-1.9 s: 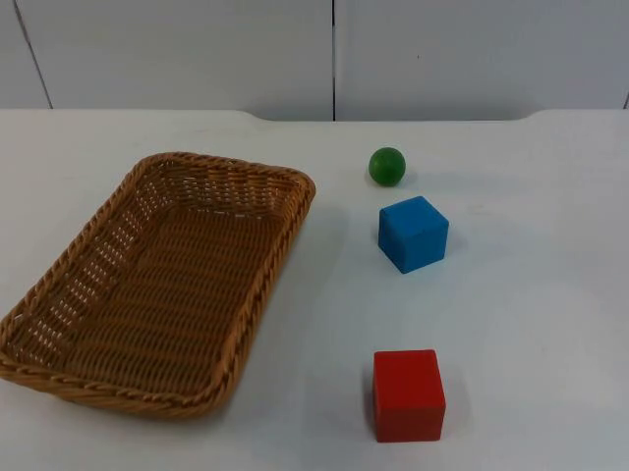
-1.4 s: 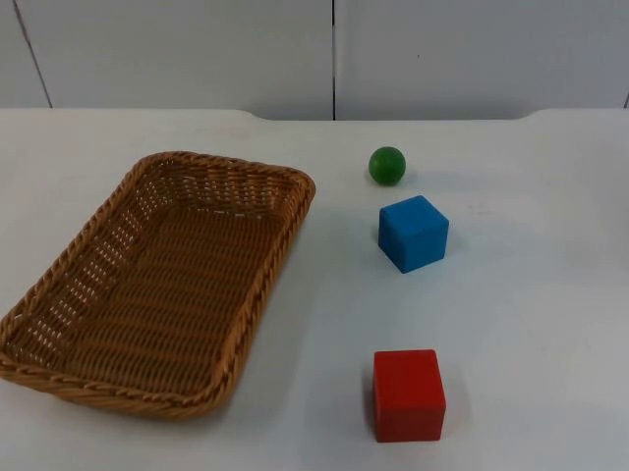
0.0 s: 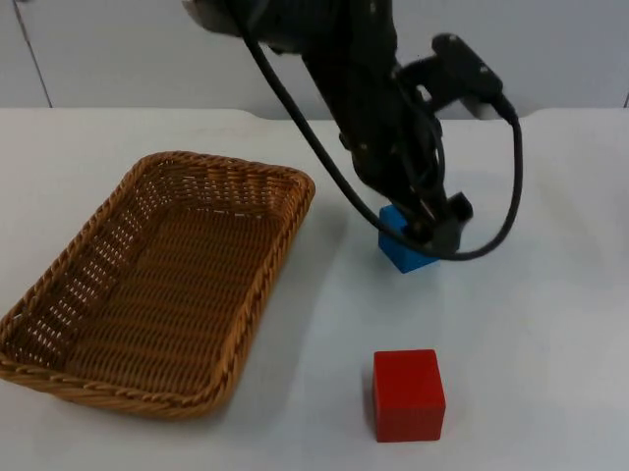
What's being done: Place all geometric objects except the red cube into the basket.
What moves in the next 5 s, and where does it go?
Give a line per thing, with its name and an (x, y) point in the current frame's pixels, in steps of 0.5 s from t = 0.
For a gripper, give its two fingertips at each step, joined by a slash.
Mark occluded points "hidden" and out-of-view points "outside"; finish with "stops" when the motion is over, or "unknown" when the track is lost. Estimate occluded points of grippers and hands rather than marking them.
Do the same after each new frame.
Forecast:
blue cube: (413, 234) (413, 236) (419, 180) (347, 81) (193, 93) (170, 212) (170, 255) (175, 261) stops
left gripper: (438, 249)/(407, 190) (436, 250)/(408, 202) (433, 180)/(410, 149) (366, 71)/(331, 48) (221, 71)/(166, 66) (198, 192)/(141, 191) (200, 235)/(140, 233) (217, 206)/(116, 189) outside outside outside

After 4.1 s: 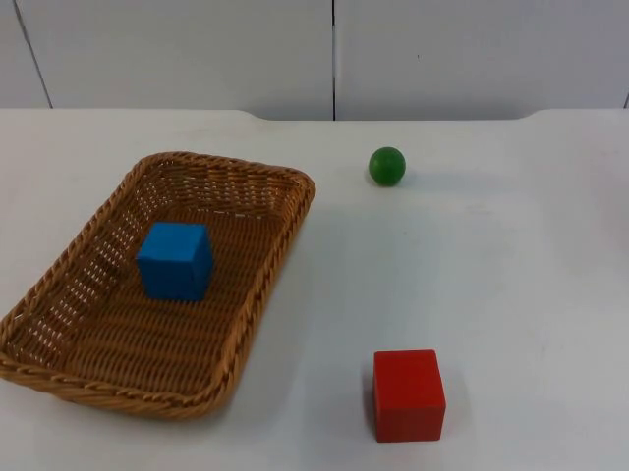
right gripper: outside outside (380, 135)/(421, 100) (370, 179)/(413, 149) (355, 183)/(405, 154) (348, 185)/(396, 157) (369, 163)/(394, 141) (380, 91)/(404, 67) (318, 109)/(345, 82) (221, 188)/(248, 162) (176, 189)/(218, 157)

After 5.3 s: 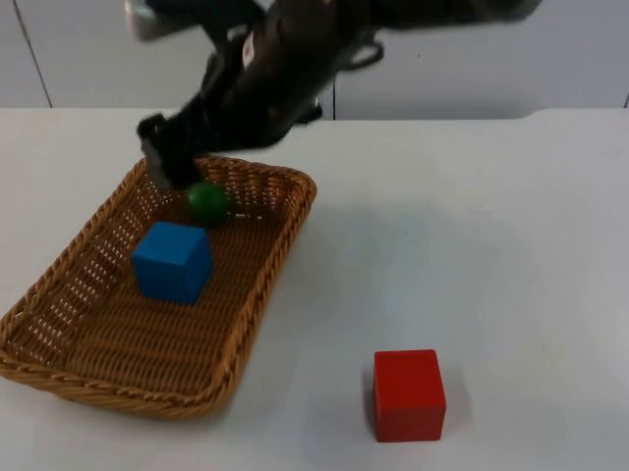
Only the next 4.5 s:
green ball: (207, 203) (193, 201) (206, 203) stops

